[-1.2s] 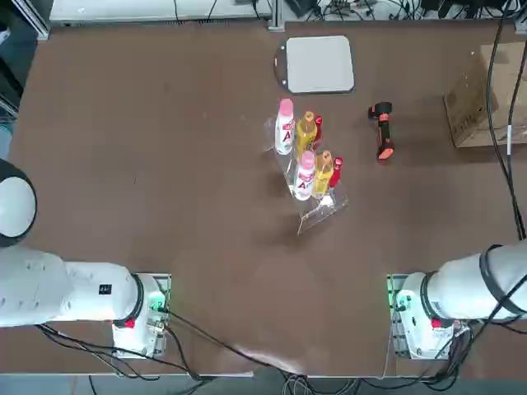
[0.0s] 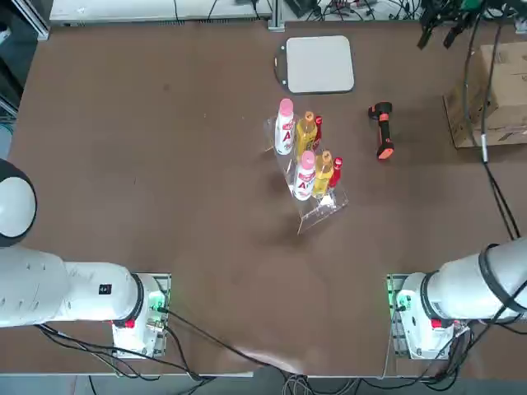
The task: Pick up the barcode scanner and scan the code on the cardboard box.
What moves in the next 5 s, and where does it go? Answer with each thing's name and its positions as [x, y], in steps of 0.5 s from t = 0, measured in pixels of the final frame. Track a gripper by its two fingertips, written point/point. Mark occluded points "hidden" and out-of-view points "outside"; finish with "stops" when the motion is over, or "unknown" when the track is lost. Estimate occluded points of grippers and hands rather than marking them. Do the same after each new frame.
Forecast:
black and orange barcode scanner: [383, 129] [383, 129] [383, 129] [383, 129] [383, 129] [383, 129] [383, 129] [383, 125] [398, 104] [446, 77] [514, 58]
right gripper: [421, 47]/[447, 46] [405, 72]/[429, 72] [389, 98]/[411, 98] [373, 123]/[394, 123] [374, 126]/[392, 126] [375, 129]/[391, 129] [375, 132]/[390, 132] [377, 128]/[389, 127] [391, 107]/[404, 107] [437, 82]/[453, 82] [503, 66]/[521, 66]

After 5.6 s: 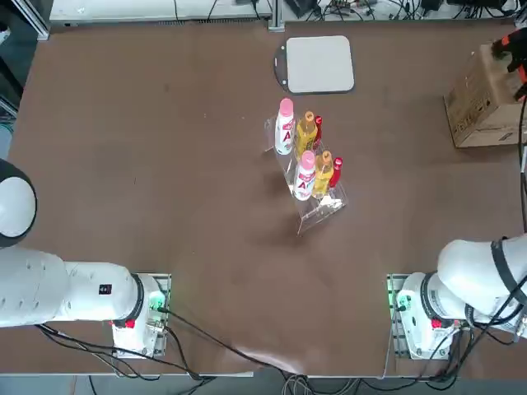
black and orange barcode scanner: [517, 63] [516, 63] [515, 65] [510, 59] [485, 39] [430, 52] [390, 100] [384, 118] [381, 124] stops
right gripper: [510, 70]/[525, 70] [509, 71]/[525, 71] [508, 73]/[525, 73] [502, 67]/[519, 67] [474, 46]/[491, 46] [420, 57]/[435, 56] [382, 105]/[395, 104] [376, 121]/[390, 120] [374, 127]/[388, 126] [384, 102]/[402, 102] [394, 78]/[416, 77]

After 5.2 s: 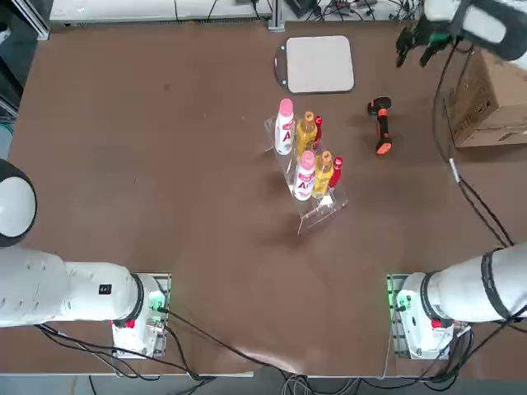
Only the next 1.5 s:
right gripper: [399, 66]/[422, 65] [427, 33]/[454, 34] [442, 19]/[471, 20] [446, 22]/[475, 24]

